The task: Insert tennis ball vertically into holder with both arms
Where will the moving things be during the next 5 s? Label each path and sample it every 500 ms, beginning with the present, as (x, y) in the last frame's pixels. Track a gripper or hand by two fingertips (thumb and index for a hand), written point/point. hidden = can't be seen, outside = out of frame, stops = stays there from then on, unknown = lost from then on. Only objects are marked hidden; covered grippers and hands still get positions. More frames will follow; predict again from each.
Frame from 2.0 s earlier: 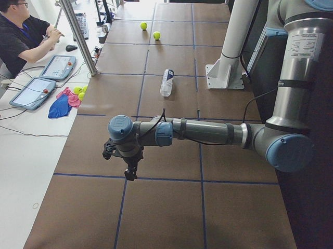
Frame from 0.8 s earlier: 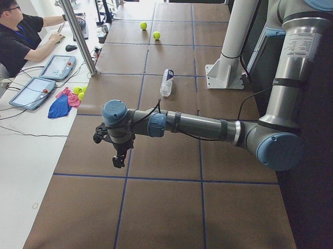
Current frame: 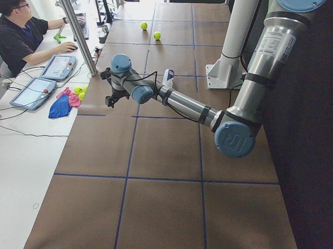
clear tennis ball can: (167, 82) (167, 82) (167, 82) (167, 82) (167, 82) (167, 82) (167, 82) (167, 82) (167, 79) (165, 71) (161, 59)
hand on the left: (72, 44)/(78, 47) (61, 39)/(68, 41) (57, 37)/(64, 38) (57, 36)/(63, 38) (47, 38)/(51, 41) (18, 47)/(15, 52) (8, 55)/(9, 59) (10, 61)/(18, 64) (11, 62)/(19, 64) (10, 64)/(18, 67) (8, 67)/(16, 70)
hand on the right: (73, 21)/(79, 20) (68, 25)/(73, 25) (63, 26)/(67, 26) (58, 25)/(62, 25) (45, 30)/(47, 31) (15, 47)/(14, 53) (7, 56)/(7, 64) (10, 59)/(12, 69) (11, 61)/(11, 70) (10, 64)/(10, 73) (8, 67)/(9, 75)
robot's left gripper: (112, 107)/(126, 100) (127, 77)/(140, 73) (147, 69)/(159, 67) (158, 65)/(170, 66) (164, 69)/(176, 71) (165, 73)/(176, 74) (163, 77)/(174, 78) (163, 78)/(173, 80) (164, 78)/(171, 79) (159, 62)/(167, 63) (151, 42)/(159, 41)

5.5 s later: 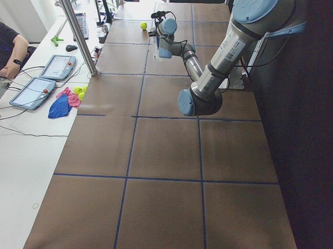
clear tennis ball can: (157, 47) (155, 53) (156, 59) (159, 63) (161, 66) stops
robot's left gripper: (151, 36)/(160, 34) (151, 42)/(159, 39) (152, 52)/(161, 50) (155, 58)/(164, 55) stops
robot's right gripper: (164, 3)/outside (164, 3)/outside (164, 3)/outside (164, 3)/outside (164, 3)/outside (163, 5)/(161, 1) (159, 15)/(157, 11) (157, 27)/(155, 23) (157, 34)/(155, 29) (157, 38)/(155, 33) (159, 41)/(157, 36)

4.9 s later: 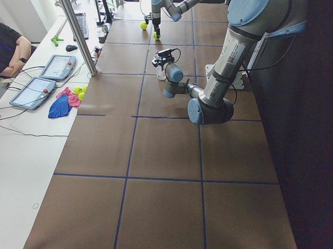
yellow tennis ball: (157, 35) (156, 32) (156, 29) (156, 28) (158, 33) (158, 39) (158, 46) (160, 63) (161, 75) stops
robot's right gripper: (159, 40)/(157, 35) (158, 41)/(156, 37) (157, 37)/(155, 33) (158, 32)/(157, 29) (160, 37)/(160, 34) (156, 46)/(157, 42) (157, 52)/(158, 47) (159, 54)/(160, 48) (160, 53)/(161, 47) (156, 42)/(155, 36) (149, 26)/(146, 20)

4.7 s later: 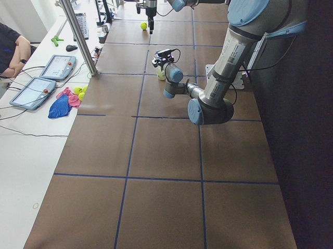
yellow tennis ball: (144, 26) (144, 26) (144, 26) (143, 26) (142, 25) (142, 25) (140, 23) (142, 22) (151, 26) (157, 31) (157, 38)
hand on the left: (7, 70)/(15, 73) (11, 65)/(18, 66) (14, 60)/(21, 59) (15, 59)/(22, 57) (15, 62)/(21, 59) (15, 64)/(21, 61) (15, 64)/(21, 62) (15, 64)/(21, 61) (15, 62)/(22, 58) stops
hand on the right: (12, 69)/(10, 77) (14, 65)/(12, 74) (15, 61)/(14, 70) (15, 60)/(15, 69) (14, 60)/(15, 69) (13, 60)/(15, 69) (12, 61)/(15, 69) stops
robot's right gripper: (152, 36)/(151, 30) (147, 22)/(144, 17) (144, 23)/(140, 18) (146, 27)/(142, 22) (148, 30)/(144, 25) (147, 31)/(144, 27) (143, 29)/(141, 26) (144, 27)/(143, 24) (155, 28)/(155, 25) (160, 38)/(161, 35) (160, 45)/(161, 41)

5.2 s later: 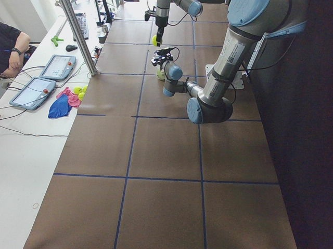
yellow tennis ball: (157, 40) (158, 50) (160, 60) (161, 67) hidden hidden hidden (161, 67) stops
hand on the left: (16, 60)/(22, 56) (16, 60)/(23, 55) (16, 59)/(23, 54) (17, 58)/(23, 53) (18, 56)/(25, 51) (20, 53)/(26, 49) stops
robot's left gripper: (154, 59)/(163, 56) (154, 59)/(163, 55) (153, 59)/(163, 55) (153, 58)/(163, 55) (151, 55)/(162, 52) (149, 49)/(161, 46) (135, 54)/(146, 50) (114, 67)/(126, 63) (106, 88)/(117, 82) (100, 113)/(112, 104) (110, 147)/(119, 133)
robot's right gripper: (159, 47)/(161, 43) (160, 50)/(161, 45) (160, 50)/(162, 43) (158, 46)/(159, 39) (150, 32)/(149, 25) (145, 20)/(143, 14) (145, 13)/(143, 8) (154, 5)/(151, 1) (163, 5)/(162, 1) (170, 7)/(168, 3) (170, 7)/(169, 3)

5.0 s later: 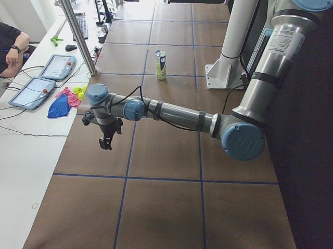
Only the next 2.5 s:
robot's left gripper: (111, 149)/(120, 135) (131, 179)/(135, 161) (135, 186)/(138, 167) (134, 181)/(138, 162) (136, 182)/(140, 164) (137, 183)/(141, 164)

